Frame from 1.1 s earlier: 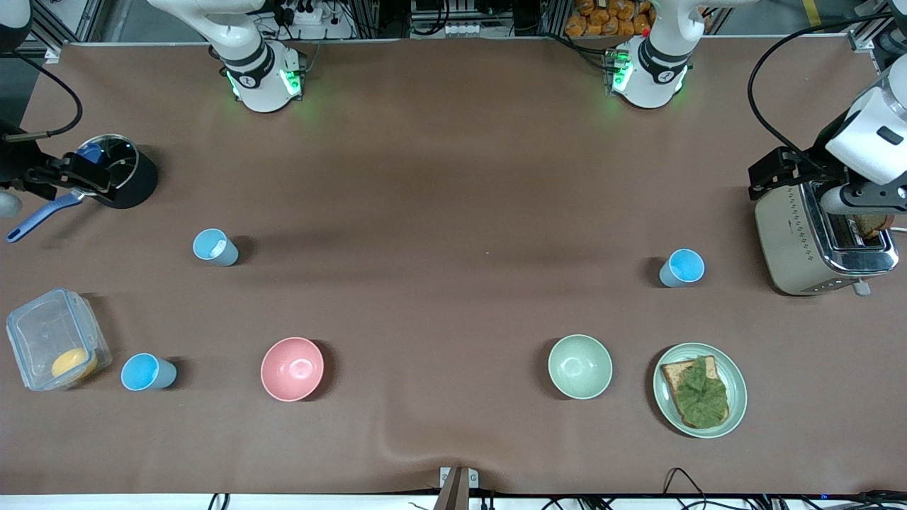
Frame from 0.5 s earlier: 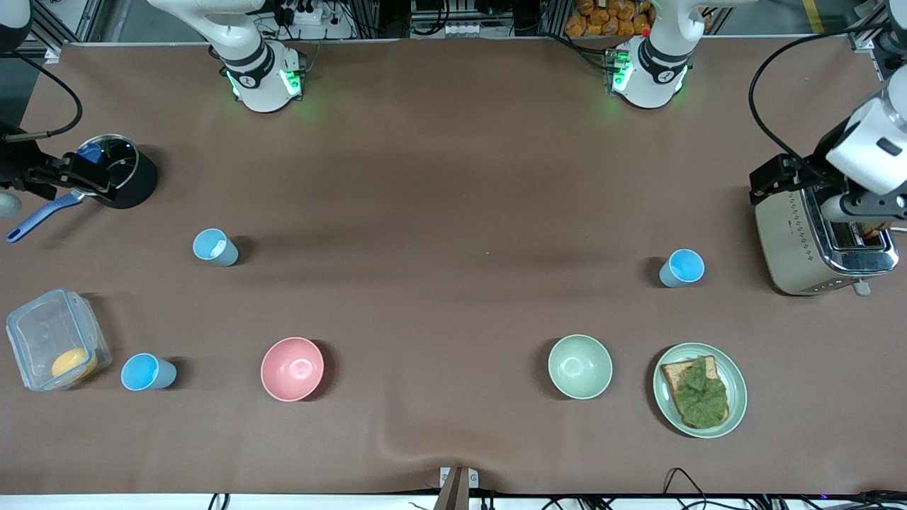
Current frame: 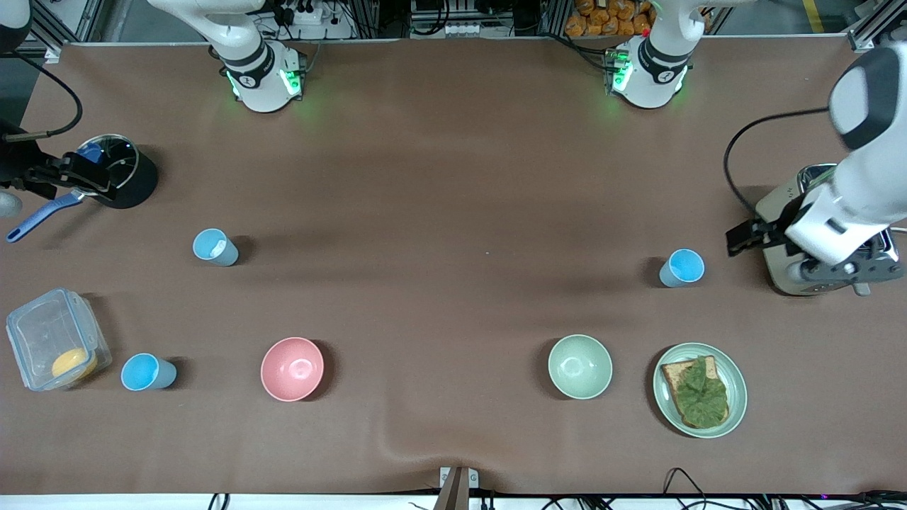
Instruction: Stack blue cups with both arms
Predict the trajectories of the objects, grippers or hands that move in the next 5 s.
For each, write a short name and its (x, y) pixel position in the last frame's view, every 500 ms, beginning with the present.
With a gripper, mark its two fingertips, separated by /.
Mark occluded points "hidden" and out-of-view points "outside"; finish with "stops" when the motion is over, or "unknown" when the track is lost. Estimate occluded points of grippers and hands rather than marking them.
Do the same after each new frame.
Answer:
blue cup: (214, 246) (214, 246) (214, 246) (216, 247) (218, 248) (221, 250) (225, 252) (251, 252) (351, 244) hidden (402, 245)
blue cup: (682, 268) (682, 268) (682, 268) (682, 268) (682, 268) (685, 270) (690, 272) (680, 269) (621, 252) (579, 242) (560, 239)
robot's left gripper: (732, 254)/(785, 252) (700, 272)/(743, 269) (687, 271)/(726, 267) (681, 274)/(719, 271) (681, 274)/(715, 273) (691, 279)/(698, 279) (703, 291)/(705, 291) (703, 272)/(705, 272) (639, 255)/(640, 255) (595, 241)/(596, 241) (576, 239)/(577, 239)
robot's right gripper: (57, 194)/(113, 195) (59, 195)/(114, 196) (121, 222)/(170, 220) (183, 256)/(225, 255) (205, 248)/(243, 247) (216, 247)/(241, 246) (227, 251)/(228, 251) (251, 252)/(252, 252) (362, 241)/(364, 242) (415, 248)/(416, 248) (398, 249)/(418, 257)

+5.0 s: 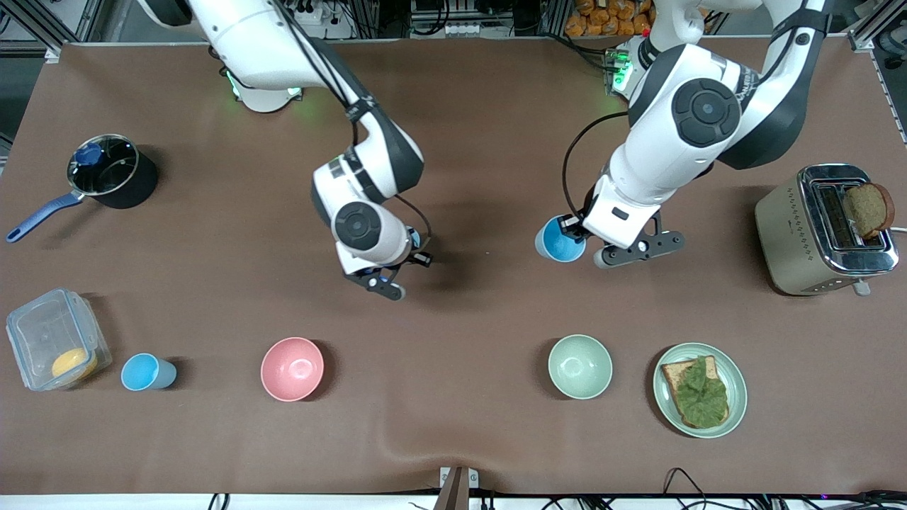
blue cup: (560, 239) (513, 231) (475, 232) (441, 235) (406, 238) stops
robot's left gripper: (576, 239)/(577, 239) (540, 231)/(541, 231) (440, 233)/(441, 232) (415, 237)/(416, 237) (412, 233)/(413, 233) (405, 239)/(425, 229) (455, 253)/(496, 232) (584, 268)/(636, 254) (691, 261)/(751, 258) (743, 221)/(808, 225) (781, 214)/(847, 217)
robot's right gripper: (398, 249)/(418, 257) (261, 256)/(304, 266) (160, 252)/(206, 257) (73, 202)/(124, 209) (60, 185)/(113, 189) stops

